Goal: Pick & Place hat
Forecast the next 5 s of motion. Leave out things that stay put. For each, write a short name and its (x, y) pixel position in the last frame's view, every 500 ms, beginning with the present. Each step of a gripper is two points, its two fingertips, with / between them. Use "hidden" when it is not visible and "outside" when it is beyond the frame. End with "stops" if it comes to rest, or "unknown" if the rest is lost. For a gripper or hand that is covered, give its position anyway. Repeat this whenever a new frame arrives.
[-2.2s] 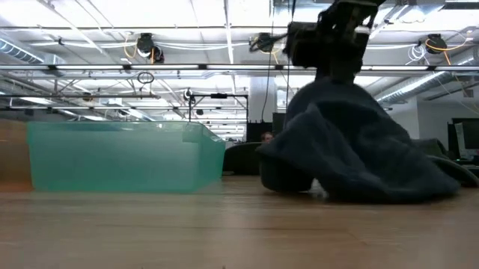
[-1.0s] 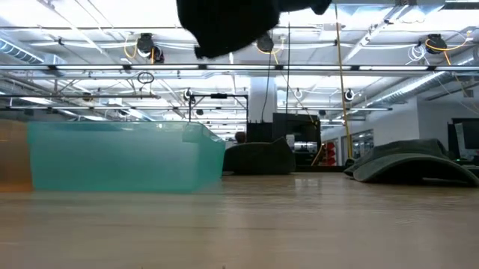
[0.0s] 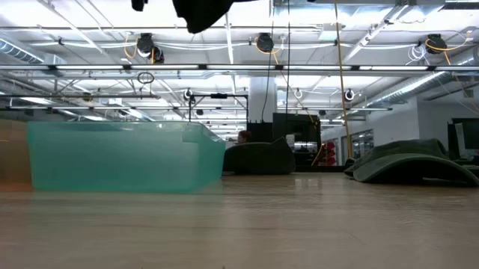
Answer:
dark blue cap: (214, 0) (214, 0) (213, 0) (212, 0) (212, 0) (167, 0) (79, 10) (48, 20) (21, 13) (10, 18) (13, 32)
robot's left gripper: outside outside (180, 5)/outside outside outside outside outside outside outside outside outside

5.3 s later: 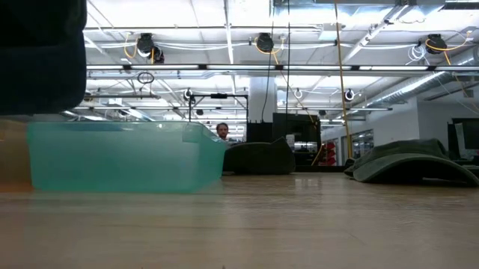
dark blue cap: (15, 41) (9, 43) (16, 57) (34, 77) (47, 92) (48, 96) (47, 99) (47, 102) (48, 108) (49, 115) (51, 121)
robot's left gripper: outside outside outside (58, 56)/(56, 55) (84, 78)/(82, 78) (87, 80)/(74, 78) (88, 58)/(108, 48) (90, 53)/(99, 51) (61, 78)/(62, 78) (29, 102)/(29, 102) (70, 126)/(70, 126)

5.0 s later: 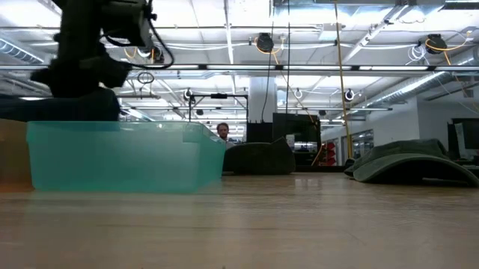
dark blue cap: (51, 121) (53, 129) (54, 134) stops
robot's left gripper: (70, 126)/(70, 126) (66, 149)/(66, 149) (58, 130)/(63, 131) (78, 100)/(96, 92) (120, 53)/(134, 35) (137, 43)/(138, 38) (138, 66)/(139, 63) (133, 90)/(135, 88) (123, 111)/(125, 111) (123, 137)/(124, 141) (123, 150)/(123, 157)

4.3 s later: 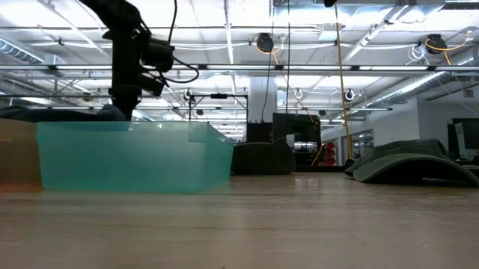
dark blue cap: hidden hidden hidden hidden (170, 103) (204, 31) (222, 0) hidden hidden hidden hidden
robot's left gripper: (122, 128)/(123, 130) (128, 144)/(128, 150) (124, 153)/(123, 158) (124, 154)/(125, 154) (158, 95)/(158, 95) (185, 12)/(185, 11) outside outside outside outside outside

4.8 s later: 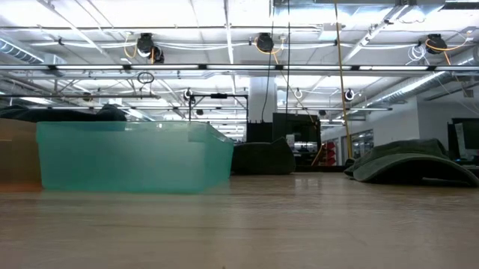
dark blue cap: hidden hidden hidden hidden hidden hidden hidden hidden hidden (141, 4) (121, 11)

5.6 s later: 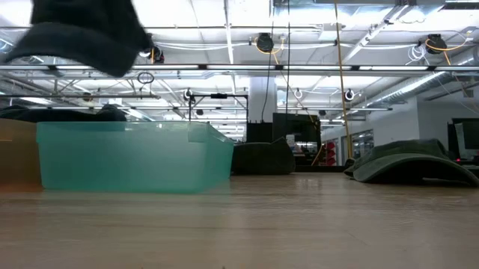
dark blue cap: (54, 134) (54, 134) (54, 134) (54, 134) (61, 136) (71, 138) stops
dark blue cap: (84, 31) (46, 52) (41, 75) (42, 97) (50, 113) (61, 120) (63, 110) stops
translucent teal plastic bin: (135, 157) (135, 157) (135, 157) (135, 157) (142, 157) (154, 157) stops
translucent orange plastic bin: (24, 155) (24, 155) (24, 155) (24, 155) (32, 155) (43, 155) stops
robot's left gripper: outside outside (31, 34)/(30, 32) (41, 85)/(41, 84) (86, 110)/(85, 110) (76, 134)/(72, 135) (101, 92)/(96, 83) (119, 54)/(116, 33) outside outside outside

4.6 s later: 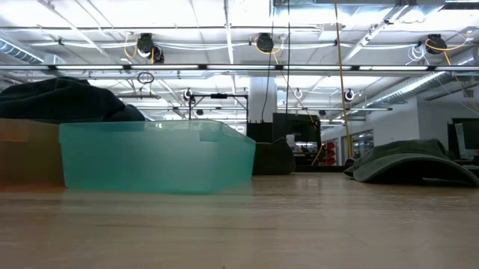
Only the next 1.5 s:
robot's right gripper: outside outside (336, 0)/(336, 25) (288, 50)/(291, 52)

